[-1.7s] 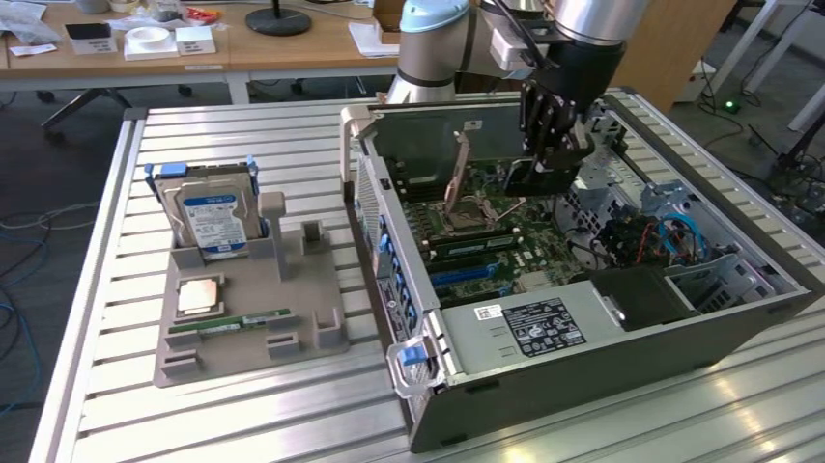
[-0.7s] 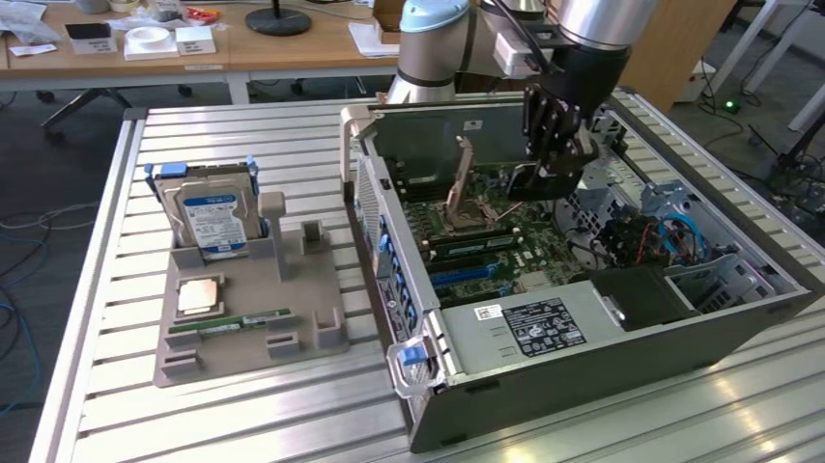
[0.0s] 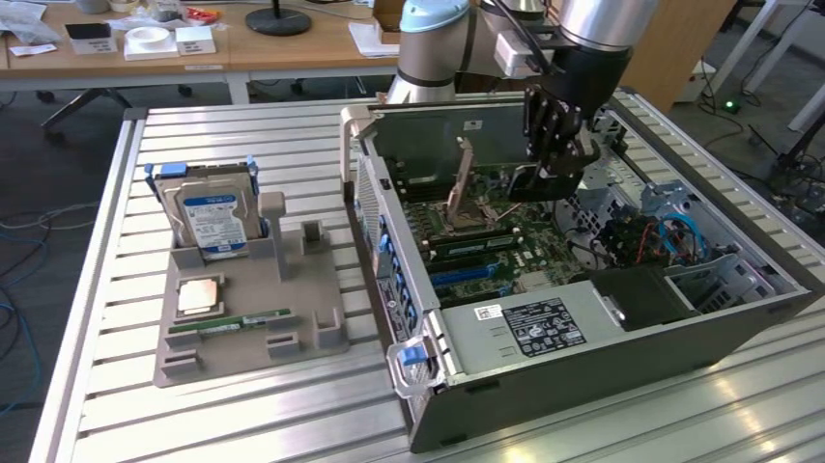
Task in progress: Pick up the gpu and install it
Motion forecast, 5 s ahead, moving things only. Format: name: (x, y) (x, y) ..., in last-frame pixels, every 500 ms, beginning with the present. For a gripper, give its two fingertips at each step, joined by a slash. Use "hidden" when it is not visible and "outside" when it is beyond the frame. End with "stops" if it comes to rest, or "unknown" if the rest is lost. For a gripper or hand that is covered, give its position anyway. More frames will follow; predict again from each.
black graphics card with metal bracket: (522, 181) (521, 184) (521, 186) (520, 188) (520, 191) (520, 197) (520, 203) (520, 209) (516, 213) (513, 215) (508, 218)
gripper: (531, 179)/(536, 188) (530, 181)/(535, 190) (529, 183)/(534, 193) (528, 186)/(533, 195) (527, 188)/(532, 198) (528, 194)/(533, 204) (531, 201)/(537, 211) (530, 205)/(535, 215) (526, 209)/(531, 219) (522, 211)/(527, 221) (517, 214)/(522, 224)

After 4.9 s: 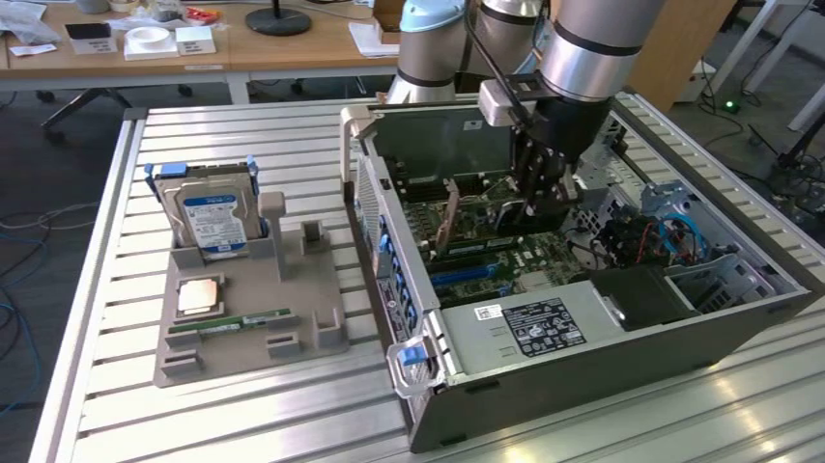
black graphics card with metal bracket: (509, 217) (504, 220) (501, 222) (499, 224) (498, 226) (496, 228) (494, 230) (493, 231) (491, 233) stops
gripper: (518, 214)/(523, 224) (512, 217)/(517, 227) (510, 218)/(515, 228) (509, 220)/(514, 231) (507, 224)/(511, 235) (505, 226)/(510, 236) (502, 226)/(507, 237) (501, 229)/(505, 239) stops

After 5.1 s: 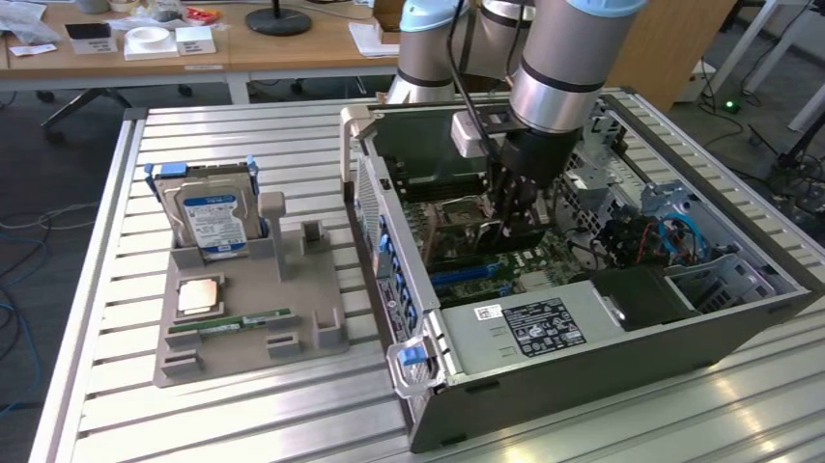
gripper: (497, 233)/(502, 243) (494, 233)/(499, 244) (493, 234)/(497, 245) (492, 236)/(497, 246) (490, 236)/(495, 247) (488, 237)/(493, 247) (487, 238)/(491, 248) (486, 240)/(490, 251) stops

